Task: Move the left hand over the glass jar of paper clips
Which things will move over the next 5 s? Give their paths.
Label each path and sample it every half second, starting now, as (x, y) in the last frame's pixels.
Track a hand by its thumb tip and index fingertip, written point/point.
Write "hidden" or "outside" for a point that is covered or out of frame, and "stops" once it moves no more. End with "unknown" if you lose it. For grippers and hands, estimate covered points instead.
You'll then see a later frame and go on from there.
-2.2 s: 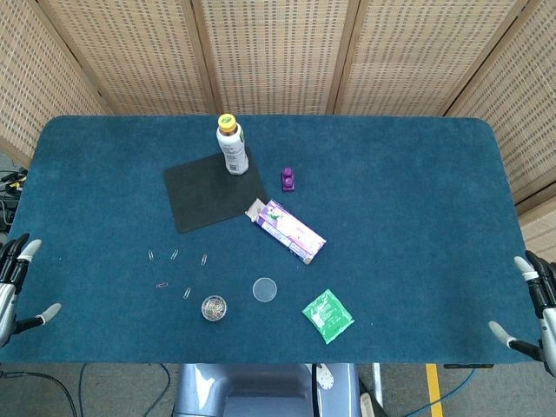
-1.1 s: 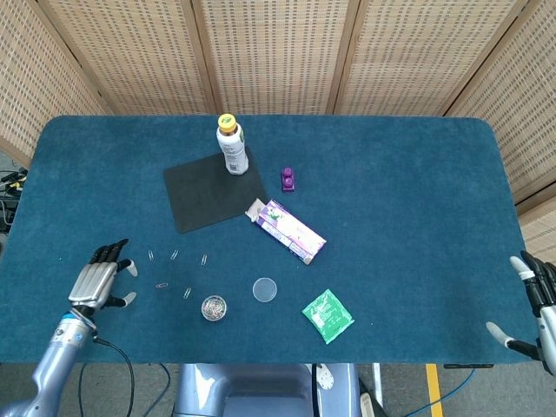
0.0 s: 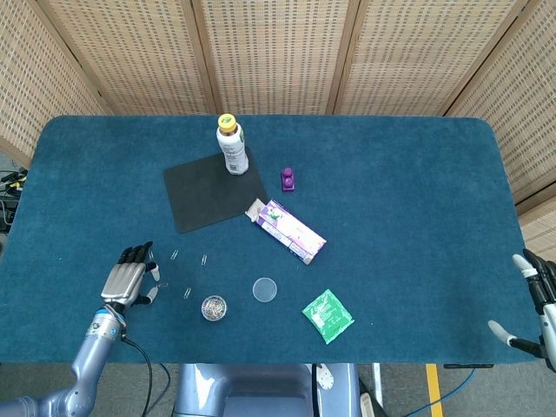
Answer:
pink paper clip: (162, 285) (162, 285) (162, 285) (162, 285) (161, 285) (164, 284) (180, 292) (202, 306) hidden hidden hidden
left robot hand: (156, 288)/(157, 279) (158, 289)/(160, 281) (159, 290)/(160, 283) (160, 289)/(160, 284) (159, 288)/(159, 284) (164, 286)/(163, 283) (180, 293)/(180, 290) (200, 308)/(202, 304) (205, 314)/(213, 297) (194, 304)/(207, 275) (157, 275)/(165, 251)

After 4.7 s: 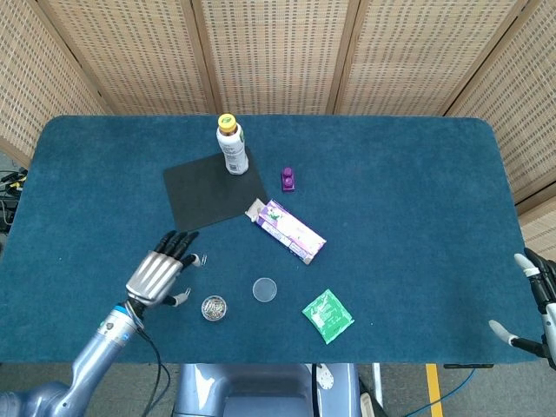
silver paper clip: hidden (151, 255) (151, 255) (151, 255) (152, 255) (152, 255) (152, 255) (152, 253) (162, 252) hidden hidden
left robot hand: (187, 295)/(199, 265) (137, 262)/(142, 242) (142, 264)/(148, 248) (148, 261)/(153, 250) (150, 258)/(155, 252) (151, 257)/(156, 253) (152, 257)/(154, 254) (152, 255)/(153, 251) (162, 254)/(163, 251) (207, 301)/(210, 300) (212, 311)/(214, 309)

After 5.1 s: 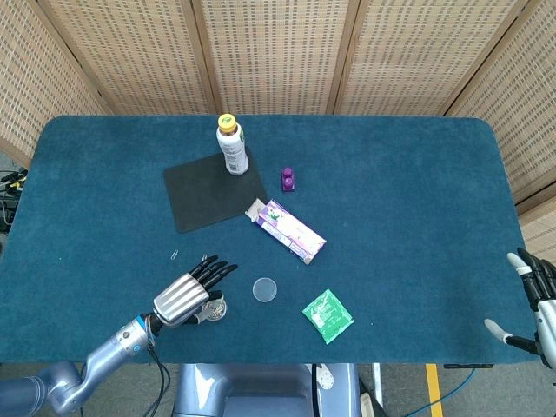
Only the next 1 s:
left robot hand: (210, 311)/(213, 308) (211, 310)/(213, 308) (209, 312)/(224, 294)

